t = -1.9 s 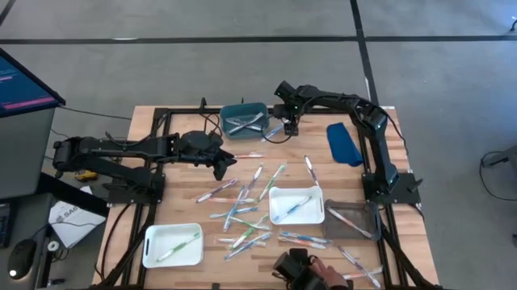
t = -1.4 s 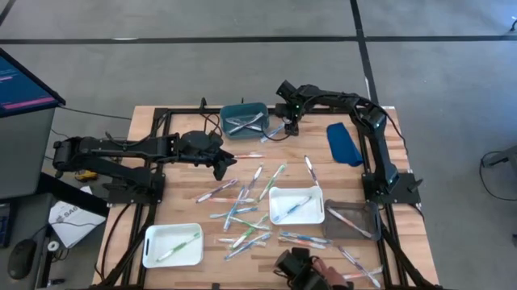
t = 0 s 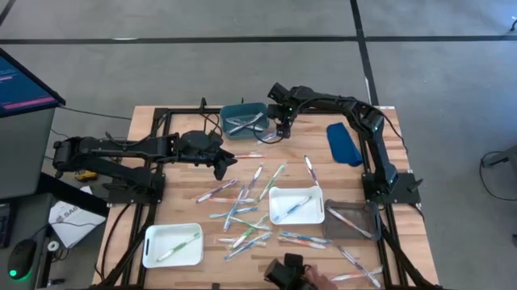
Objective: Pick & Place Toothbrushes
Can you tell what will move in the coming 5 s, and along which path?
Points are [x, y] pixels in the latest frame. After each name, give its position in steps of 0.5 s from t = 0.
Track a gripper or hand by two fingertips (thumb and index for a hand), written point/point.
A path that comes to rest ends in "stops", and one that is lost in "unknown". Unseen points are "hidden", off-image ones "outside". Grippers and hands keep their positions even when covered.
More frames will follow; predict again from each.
blue toothbrush: [275, 134] [275, 134] [288, 147] stops
hand: [305, 275]/[309, 267] [312, 277]/[314, 267] [313, 284]/[315, 275] [314, 288]/[317, 284] outside outside outside outside outside outside outside
robot's right gripper: [279, 130]/[281, 121] [280, 128]/[284, 121] [283, 137]/[287, 130] [284, 141]/[287, 134] [286, 151]/[288, 144] [290, 147]/[292, 139] [298, 150]/[298, 145] [295, 151]/[294, 146] [290, 149]/[290, 144] [295, 154]/[296, 144] [293, 156]/[294, 144]

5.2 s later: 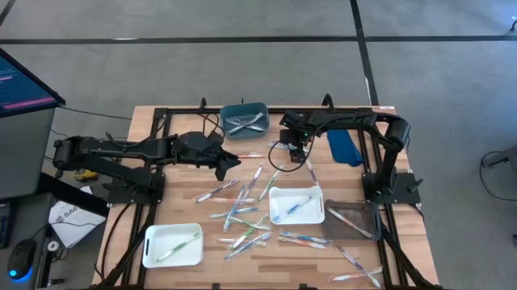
blue toothbrush: [288, 147] [290, 147] [290, 147] [290, 147] [289, 149] [289, 144] [292, 161] [297, 193] [300, 218] [299, 216] [298, 214]
robot's right gripper: [291, 154]/[292, 143] [289, 149]/[291, 138] [290, 153]/[292, 142] [291, 155]/[293, 144] [292, 154]/[293, 150] [295, 153]/[295, 153] [291, 147]/[291, 147] [296, 193]/[296, 193] [299, 209]/[299, 209] [296, 202]/[296, 202] [295, 202]/[295, 202]

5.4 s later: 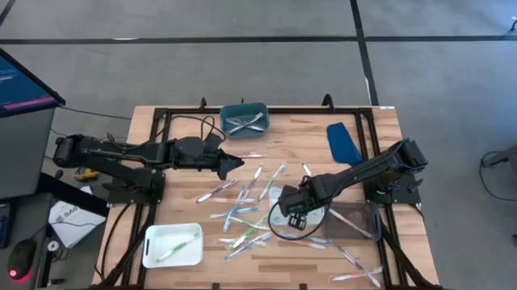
robot's left gripper: [242, 160]/[244, 163] [243, 162]/[245, 164] [243, 161]/[245, 164] [243, 160]/[245, 162] [244, 160]/[246, 162] [244, 158]/[246, 160] [243, 155]/[244, 158] [231, 171]/[231, 176] [223, 188]/[223, 193] [225, 185]/[225, 190] [226, 183]/[227, 189]
robot's right gripper: [297, 205]/[297, 205] [299, 208]/[300, 205] [298, 208]/[300, 202] [295, 195]/[299, 186] [291, 188]/[294, 179] [270, 174]/[273, 168] [267, 147]/[270, 143] [267, 129]/[271, 126] [259, 132]/[263, 129] [268, 165]/[269, 160] [278, 167]/[275, 159]

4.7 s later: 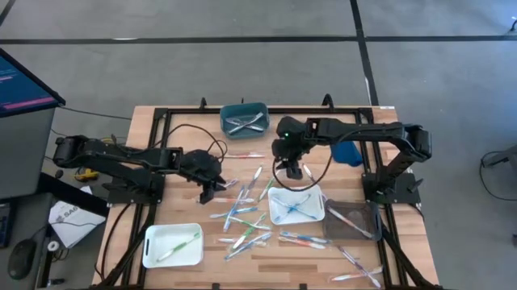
green toothbrush: [271, 182] [271, 182] [271, 182] [271, 182] [271, 182] [270, 181] [269, 180] [267, 179] [264, 177] [260, 172] [259, 171]
gray toothbrush: [253, 181] [253, 181] [253, 181] [253, 181] [253, 181] [253, 181] [253, 181] [253, 181] [249, 179] [240, 173] [240, 173]
robot's left gripper: [226, 184]/[226, 189] [227, 183]/[227, 188] [227, 183]/[228, 188] [228, 183]/[229, 188] [229, 182]/[230, 186] [229, 181]/[230, 186] [230, 181]/[231, 186] [230, 181]/[231, 185] [231, 180]/[232, 185] [231, 179]/[233, 184] [232, 171]/[233, 176]
robot's right gripper: [277, 167]/[276, 161] [277, 172]/[274, 163] [277, 178]/[273, 169] [276, 180]/[271, 173] [275, 180]/[272, 175] [274, 180]/[272, 176] [274, 177]/[272, 173] [274, 177]/[272, 172] [274, 180]/[273, 175] [269, 172]/[269, 172] [268, 166]/[268, 166]

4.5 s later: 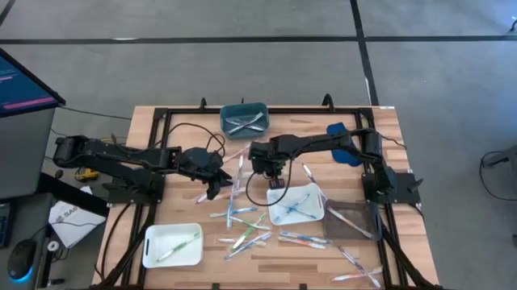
green toothbrush: [260, 172] [259, 171] [258, 170] [257, 169] [258, 170] [259, 170] [257, 168] [256, 167] [254, 164] [248, 160] [232, 162]
robot's left gripper: [231, 179]/[233, 184] [232, 171]/[233, 176] [233, 164]/[235, 173] [247, 166]/[248, 178] [250, 163]/[251, 173] [247, 165]/[248, 176] [245, 168]/[245, 178] [244, 168]/[245, 177] [244, 174]/[244, 175] [238, 176]/[238, 177] [218, 166]/[219, 167]
robot's right gripper: [269, 172]/[269, 172] [268, 166]/[268, 166] [261, 167]/[261, 167] [260, 166]/[260, 166] [263, 167]/[263, 167] [265, 169]/[265, 169] [263, 165]/[263, 165] [264, 164]/[264, 164] [264, 164]/[264, 164] [260, 165]/[260, 160] [250, 161]/[252, 149]

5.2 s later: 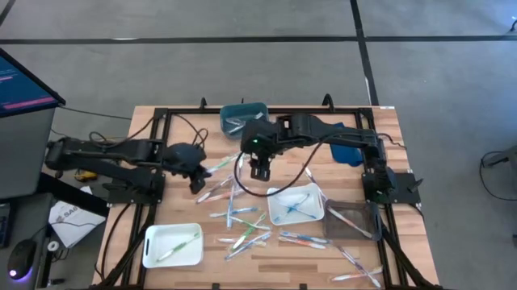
green toothbrush: [224, 164] [212, 208] [187, 231] [172, 244] [174, 245] stops
robot's left gripper: [210, 174]/[210, 175] [192, 212]/[192, 213] [161, 241]/[161, 242] [155, 238]/[155, 238] [158, 240]/[158, 241] [160, 237]/[157, 242] [157, 243]/[153, 251] [168, 240]/[165, 246] [182, 216]/[180, 222] [192, 187]/[192, 191] [194, 183]/[195, 187]
robot's right gripper: [250, 163]/[252, 151] [264, 206]/[263, 193] [262, 210]/[264, 197] [238, 211]/[241, 199] [235, 209]/[238, 197] [234, 210]/[237, 198] [234, 209]/[237, 197] [233, 206]/[237, 194] [230, 193]/[238, 189] [235, 225]/[246, 228] [249, 257]/[259, 256]

